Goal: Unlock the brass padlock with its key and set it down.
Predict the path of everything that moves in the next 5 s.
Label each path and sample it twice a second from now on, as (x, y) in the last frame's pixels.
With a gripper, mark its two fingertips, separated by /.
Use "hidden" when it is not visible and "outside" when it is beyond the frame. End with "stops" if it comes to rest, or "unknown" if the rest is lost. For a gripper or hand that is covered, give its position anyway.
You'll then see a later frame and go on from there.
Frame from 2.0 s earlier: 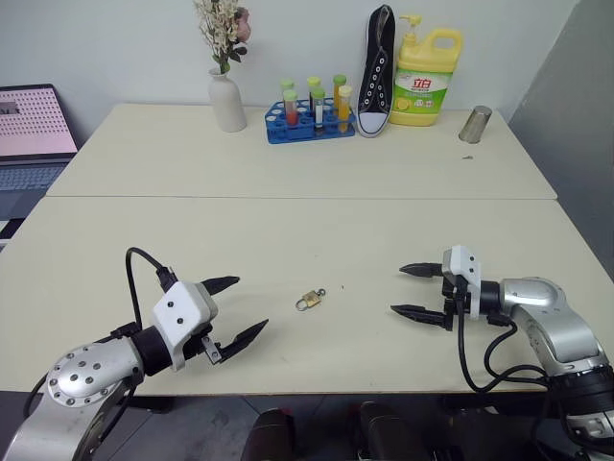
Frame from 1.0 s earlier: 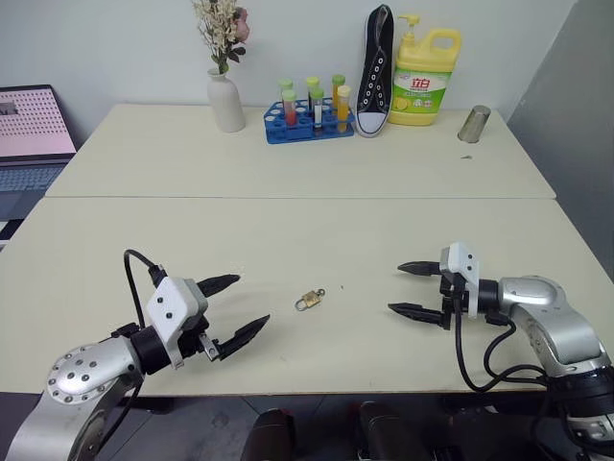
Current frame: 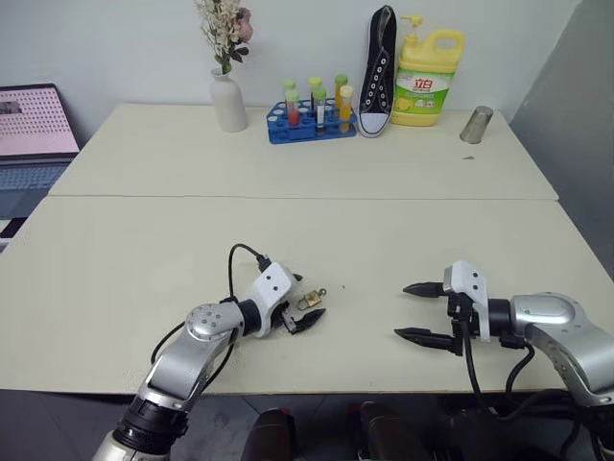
brass padlock: (309, 301) (316, 293) (325, 282) (337, 273) (340, 270) (339, 269) (339, 269) (341, 272) (338, 275) stops
small metal key: (320, 293) (328, 286) (338, 278) (352, 274) (356, 270) (355, 269) (355, 269) (356, 271) (352, 275) stops
left gripper: (303, 278)/(326, 309) (316, 274)/(330, 297) (331, 273)/(335, 286) (348, 265)/(343, 279) (351, 261)/(346, 276) (350, 260)/(344, 276) (349, 260)/(344, 276) (351, 262)/(346, 277) (348, 267)/(343, 280) stops
right gripper: (402, 290)/(393, 330) (402, 287)/(392, 328) (401, 281)/(390, 322) (390, 263)/(374, 299) (354, 253)/(342, 286) (357, 255)/(345, 286) (352, 267)/(351, 270) (353, 270)/(353, 272) (350, 274)/(350, 276) (347, 273)/(348, 276) (345, 269)/(346, 277)

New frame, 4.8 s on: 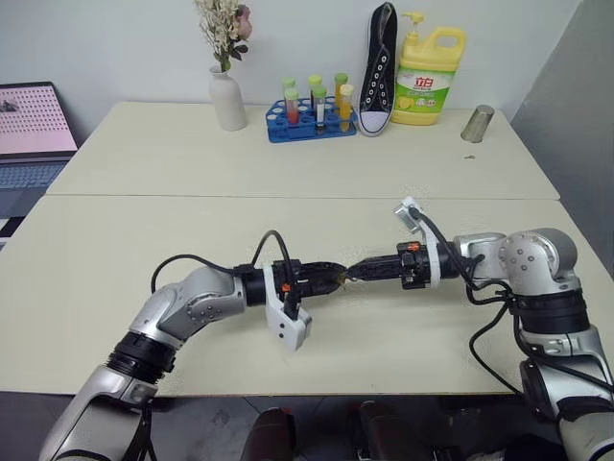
brass padlock: (337, 279) (338, 276) (339, 273) (339, 273) (338, 269) (338, 261) stops
small metal key: (351, 279) (353, 275) (355, 272) (355, 272) (354, 268) (355, 261) stops
left gripper: (347, 269)/(342, 282) (348, 266)/(343, 280) (349, 262)/(343, 279) (348, 263)/(344, 280) (348, 259)/(344, 285) (324, 229)/(324, 244) (312, 222)/(313, 226) (324, 245)/(325, 250) (333, 262)/(334, 267) (335, 261)/(336, 266) (337, 258)/(338, 262)
right gripper: (345, 271)/(348, 276) (344, 265)/(342, 280) (343, 259)/(336, 284) (342, 264)/(336, 276) (339, 264)/(335, 271) (342, 257)/(338, 264) stops

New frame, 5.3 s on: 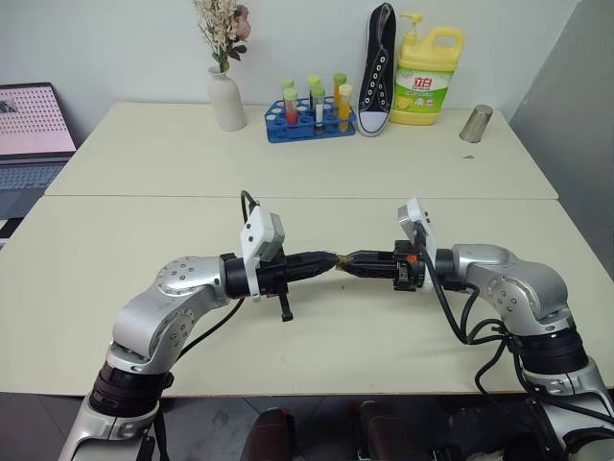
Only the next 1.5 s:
brass padlock: (338, 260) (339, 259) (345, 264) (356, 285)
small metal key: (354, 263) (355, 263) (360, 268) (369, 287)
left gripper: (338, 255)/(339, 259) (339, 252)/(340, 256) (319, 274)/(321, 292) (309, 265)/(315, 319)
right gripper: (342, 257)/(338, 267) (342, 257)/(338, 267) (349, 263)/(346, 272) (360, 283)/(357, 290)

